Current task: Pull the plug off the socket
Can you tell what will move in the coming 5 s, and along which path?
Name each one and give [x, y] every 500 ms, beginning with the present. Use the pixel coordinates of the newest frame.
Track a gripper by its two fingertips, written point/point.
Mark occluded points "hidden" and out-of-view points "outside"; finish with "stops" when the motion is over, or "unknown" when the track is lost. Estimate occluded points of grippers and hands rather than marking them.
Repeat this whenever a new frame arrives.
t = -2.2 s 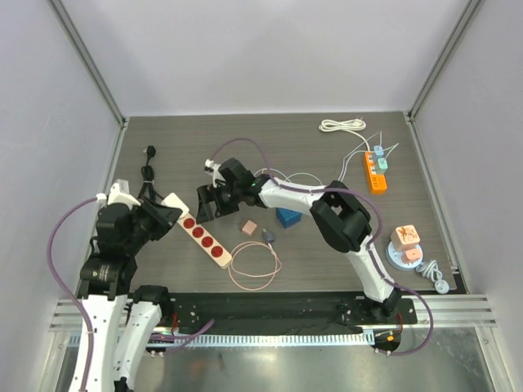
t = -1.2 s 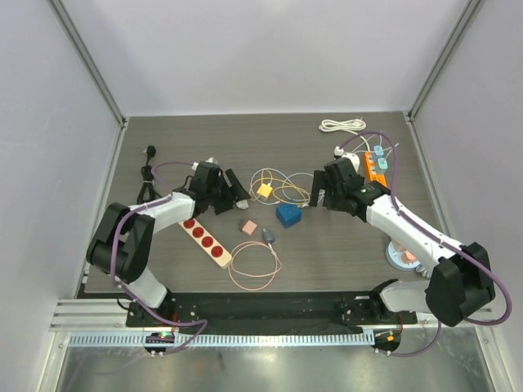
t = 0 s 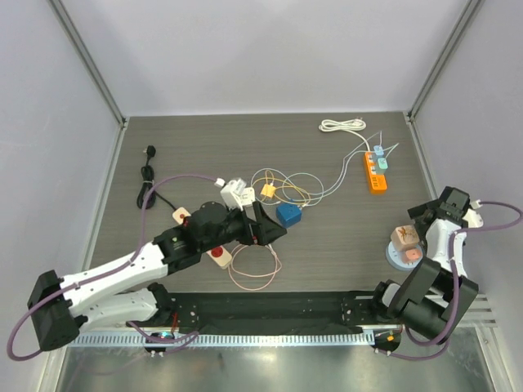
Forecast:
round light blue socket: [404, 255] [383, 252] [364, 257] [364, 257] [364, 257] [355, 250] [335, 234] [333, 227] [334, 224] [337, 225] [341, 226]
peach cube adapter: [405, 238] [382, 235] [359, 242] hidden hidden hidden hidden hidden hidden [328, 216] [330, 217]
salmon plug: [413, 255] [392, 251] [374, 256] [373, 256] [373, 256] [366, 248] [345, 231] [340, 220] [342, 215] [344, 216] [346, 216]
robot's left gripper: [266, 227]/[285, 229] [276, 237]/[295, 238] [305, 232]/[329, 240] [340, 239]/[365, 255] [345, 235]/[369, 251] [344, 236]/[360, 245] [317, 222]/[333, 229] [315, 217]/[331, 221] [317, 214]/[334, 217] [320, 216]/[337, 219] [324, 219]/[340, 221]
robot's right gripper: [414, 219]/[425, 247] [387, 211]/[399, 236] [350, 208]/[364, 230] [374, 195]/[393, 215] [369, 196]/[387, 215] [369, 195]/[388, 214] [360, 205]/[377, 224] [354, 216]/[366, 231] [338, 221]/[351, 234] [332, 230]/[344, 243] [335, 231]/[342, 239]

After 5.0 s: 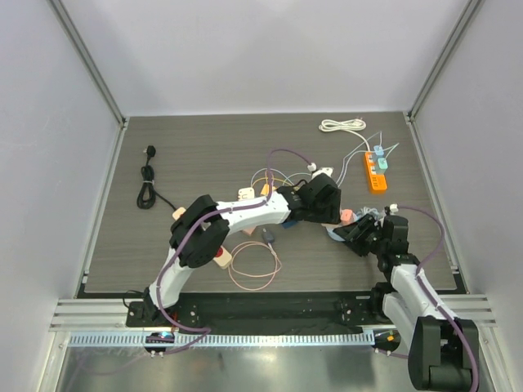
peach cube adapter: [330, 217] [329, 216] [326, 215] [306, 211] [282, 206] [262, 202] [268, 205] [268, 206] hidden hidden [268, 206]
small dusty pink charger: [249, 228] hidden [249, 228] [249, 228] [249, 228] [248, 229] [237, 238] stops
robot's left gripper: [323, 219]/[340, 221] [320, 221]/[336, 223] [318, 219]/[332, 218] [317, 196]/[331, 196] [273, 200]/[290, 202] [251, 210]/[268, 210] [252, 207]/[274, 206] [310, 208]/[331, 213] [330, 211]/[348, 216] [338, 216]/[347, 218] [337, 220]/[344, 221]

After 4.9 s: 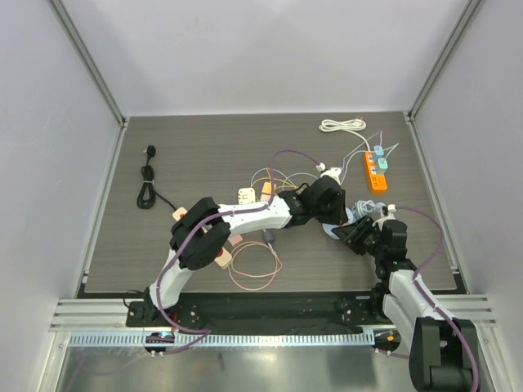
round light blue socket: [337, 224] [336, 225] [341, 223] [342, 222] [342, 222] [342, 222] [357, 221] [385, 227] [391, 229] stops
salmon plug: hidden [334, 220] [323, 213] [277, 213] [248, 217] [248, 223] stops
robot's left gripper: [340, 218]/[346, 219] [332, 219]/[339, 220] [324, 208]/[331, 209] [259, 213]/[265, 212] [244, 219]/[250, 218] [237, 214]/[258, 209] [239, 234]/[257, 229] [240, 234]/[254, 230] [235, 235]/[248, 234] [237, 239]/[251, 237] [239, 241]/[254, 239]
robot's right gripper: [334, 230]/[339, 235] [329, 233]/[333, 237] [336, 231]/[340, 236] [336, 231]/[340, 235] [336, 231]/[340, 235] [336, 230]/[340, 235] [348, 226]/[351, 233] [383, 226]/[382, 240] [387, 213]/[393, 238] [367, 190]/[383, 211] [366, 181]/[388, 194]

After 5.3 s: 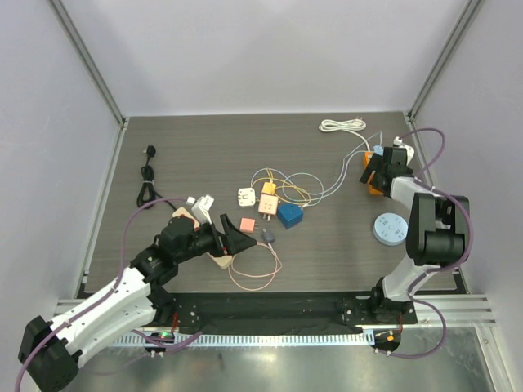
orange power strip: [374, 173] [370, 174] [355, 202] [339, 219] [337, 221] [337, 221] [337, 221] [335, 220] [329, 217] [322, 216] [322, 216]
light blue charger: [378, 152] hidden hidden [344, 199] [344, 199] [344, 199] hidden hidden hidden hidden [333, 198]
robot's left gripper: [240, 242]/[255, 240] [241, 238]/[256, 236] [243, 231]/[260, 227] [247, 231]/[264, 227] [278, 227]/[301, 229] [322, 222]/[347, 228] [331, 217]/[353, 224] [338, 217]/[344, 218] [324, 212]/[331, 214] [329, 210]/[336, 212] [265, 182]/[272, 182]
robot's right gripper: [367, 179]/[388, 189] [364, 183]/[380, 188] [348, 214]/[364, 221] [326, 234]/[347, 241] [339, 208]/[365, 221] [370, 207]/[385, 227] [361, 212]/[374, 229] [359, 213]/[371, 231] [349, 219]/[357, 232] [337, 225]/[345, 237] [338, 224]/[347, 237]

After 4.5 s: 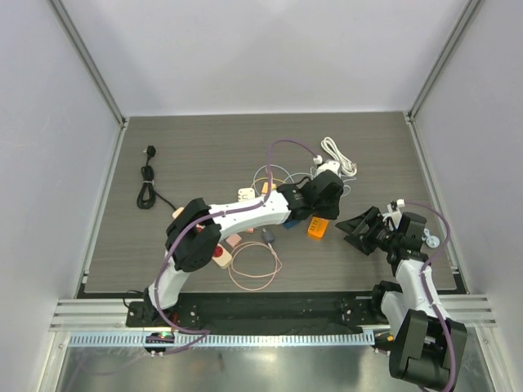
robot's left gripper: [330, 210]/[337, 211] [269, 184]/[277, 184] [238, 194]/[245, 194] [219, 201]/[240, 199] [246, 197]/[268, 197] [309, 199]/[328, 205] [321, 200]/[338, 208] [327, 200]/[339, 206] [329, 202]/[335, 205] [330, 203]/[337, 205] [337, 203]/[344, 205]
robot's right gripper: [337, 224]/[345, 236] [338, 224]/[347, 237] [335, 224]/[345, 236] [334, 224]/[346, 235] [334, 222]/[346, 234] [339, 218]/[352, 232] [344, 218]/[357, 232] [343, 218]/[357, 232] [340, 218]/[354, 232] [332, 222]/[345, 233] [329, 222]/[340, 231]

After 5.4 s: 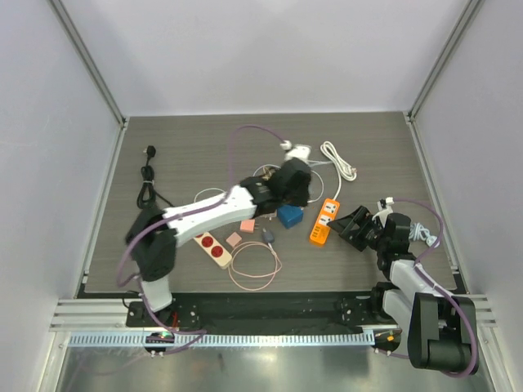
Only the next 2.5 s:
light blue charger: hidden [273, 189] [253, 195] [233, 200] stops
robot's left gripper: [300, 194]/[308, 195] [236, 190]/[243, 189] [221, 193]/[244, 187] [208, 205]/[232, 197] [220, 247]/[230, 242] [227, 244]/[232, 240]
robot's right gripper: [329, 223]/[339, 233] [329, 223]/[339, 233] [329, 223]/[339, 233] [328, 222]/[340, 233] [329, 220]/[341, 230] [332, 214]/[340, 222]

